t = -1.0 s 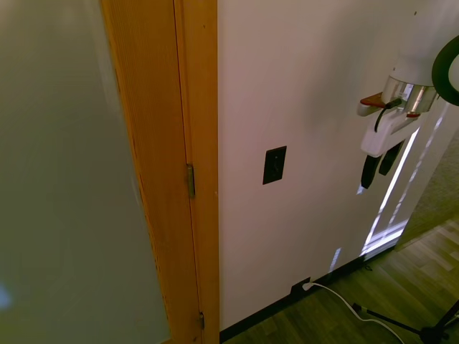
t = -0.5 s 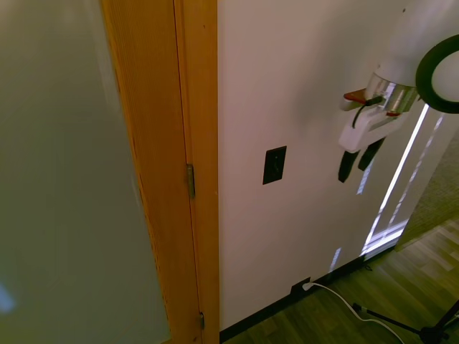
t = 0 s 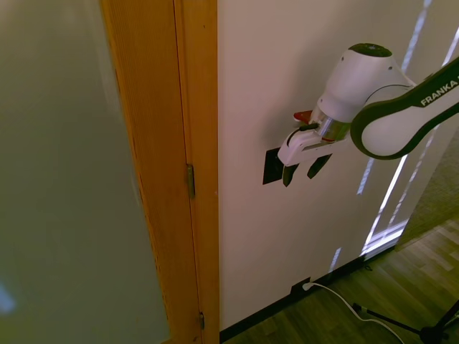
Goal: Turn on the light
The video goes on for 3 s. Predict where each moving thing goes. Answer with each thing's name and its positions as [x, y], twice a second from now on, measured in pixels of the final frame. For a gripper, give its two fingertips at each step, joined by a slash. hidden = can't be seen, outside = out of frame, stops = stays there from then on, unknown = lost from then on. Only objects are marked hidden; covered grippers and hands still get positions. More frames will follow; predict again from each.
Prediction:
robot gripper: [286, 186]/[310, 178] [271, 182]/[297, 176] [264, 179]/[286, 174] [268, 177]/[279, 174] [272, 174]/[275, 173] [274, 172]/[277, 171] [275, 167]/[278, 166]

